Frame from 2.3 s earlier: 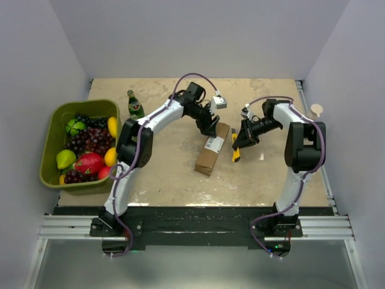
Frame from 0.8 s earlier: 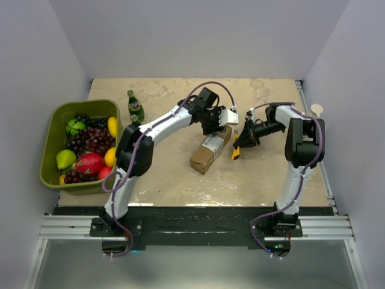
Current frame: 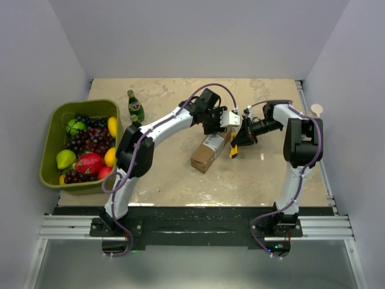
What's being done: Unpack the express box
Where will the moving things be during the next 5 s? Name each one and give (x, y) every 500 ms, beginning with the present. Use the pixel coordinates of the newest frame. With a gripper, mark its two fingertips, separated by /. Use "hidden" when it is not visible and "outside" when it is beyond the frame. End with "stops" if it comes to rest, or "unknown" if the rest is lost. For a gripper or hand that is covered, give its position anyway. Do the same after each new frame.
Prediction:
yellow utility knife: (233, 144) (233, 144) (232, 146) (229, 150) (226, 153) (238, 141) (236, 143) stops
robot's right gripper: (232, 144)/(233, 145) (232, 145)/(232, 146) (230, 145)/(231, 147) (226, 151)/(226, 152) (224, 154)/(224, 155) (238, 137)/(239, 138) (235, 143)/(235, 143) (232, 147)/(233, 148) stops

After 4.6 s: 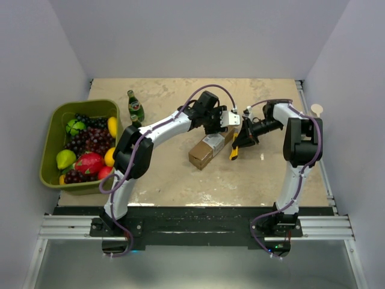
yellow utility knife: (235, 145) (234, 145) (233, 145) (228, 147) (225, 149) (238, 135) (250, 121) (257, 139) (261, 143) stops
robot's left gripper: (217, 118)/(217, 130) (217, 118)/(218, 130) (217, 118)/(218, 130) (217, 117)/(217, 130) (216, 118)/(217, 130) (203, 111)/(208, 127) (199, 117)/(203, 134) (201, 129)/(204, 145) stops
robot's right gripper: (233, 146)/(234, 147) (233, 146)/(234, 147) (233, 145)/(233, 146) (226, 148)/(226, 149) (221, 154)/(221, 156) (231, 117)/(231, 118) (249, 122)/(250, 122) (256, 139)/(258, 139) (245, 134)/(262, 133) (227, 137)/(241, 138) (221, 135)/(234, 139)

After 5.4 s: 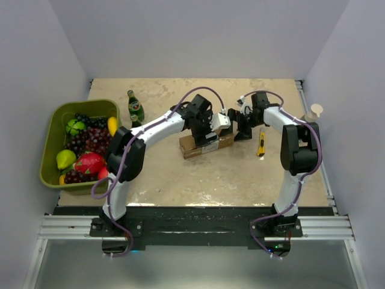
robot's left gripper: (202, 129)/(205, 145) (199, 136)/(202, 149) (198, 139)/(204, 149) (201, 141)/(208, 149) (202, 142)/(209, 150) (205, 145)/(211, 144) (210, 137)/(214, 135) (205, 134)/(211, 135) (198, 123)/(208, 138) (201, 117)/(206, 134) (202, 129)/(206, 142)
robot's right gripper: (220, 135)/(233, 140) (225, 137)/(238, 142) (219, 130)/(233, 135) (217, 135)/(232, 142) (216, 140)/(231, 147) (216, 136)/(231, 140) (218, 129)/(233, 131) (219, 139)/(234, 140) (217, 143)/(232, 144) stops

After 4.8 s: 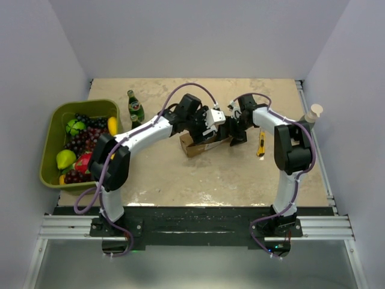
brown cardboard box: (205, 138) (206, 138) (206, 136) (207, 138) (210, 148) (210, 151) (210, 152) (210, 152) (209, 151) (209, 148) (211, 148)
robot's left gripper: (203, 125)/(208, 141) (203, 129)/(205, 138) (204, 132)/(205, 134) (202, 128)/(203, 129) (201, 135)/(202, 136) (200, 139)/(200, 139) (196, 123)/(201, 139) (191, 141)/(193, 159) (190, 139)/(194, 152) (190, 140)/(195, 148) (192, 142)/(196, 150)
robot's right gripper: (216, 142)/(230, 145) (215, 142)/(229, 146) (215, 141)/(229, 146) (217, 145)/(232, 148) (222, 149)/(237, 149) (232, 155)/(248, 150) (235, 158)/(251, 151) (234, 158)/(250, 151) (230, 163)/(243, 151) (227, 161)/(236, 143) (214, 141)/(218, 121)

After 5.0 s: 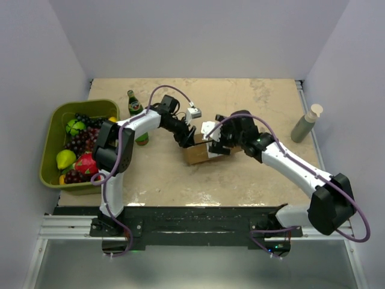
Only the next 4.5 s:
brown cardboard box: (211, 148) (213, 150) (214, 150) (215, 152) (214, 151) (214, 147) (214, 143) (214, 138) (207, 133) (200, 127)
pale green zippered case: hidden (213, 148) (214, 149) (215, 151) (215, 150) (224, 139) (234, 129) (242, 121) (242, 131) (242, 141)
robot's left gripper: (192, 142)/(196, 149) (193, 142)/(197, 150) (195, 143)/(199, 150) (197, 147)/(201, 151) (199, 149)/(202, 150) (199, 148)/(202, 149) (198, 142)/(202, 148) (186, 130)/(194, 138) (181, 118)/(191, 133) (180, 70)/(195, 85)
robot's right gripper: (216, 145)/(220, 125) (212, 140)/(218, 121) (220, 154)/(220, 141) (220, 156)/(218, 143) (219, 151)/(217, 146) (219, 151)/(218, 144) (225, 152)/(225, 145) (244, 114)/(248, 109) (240, 126)/(257, 120) (249, 95)/(270, 93)

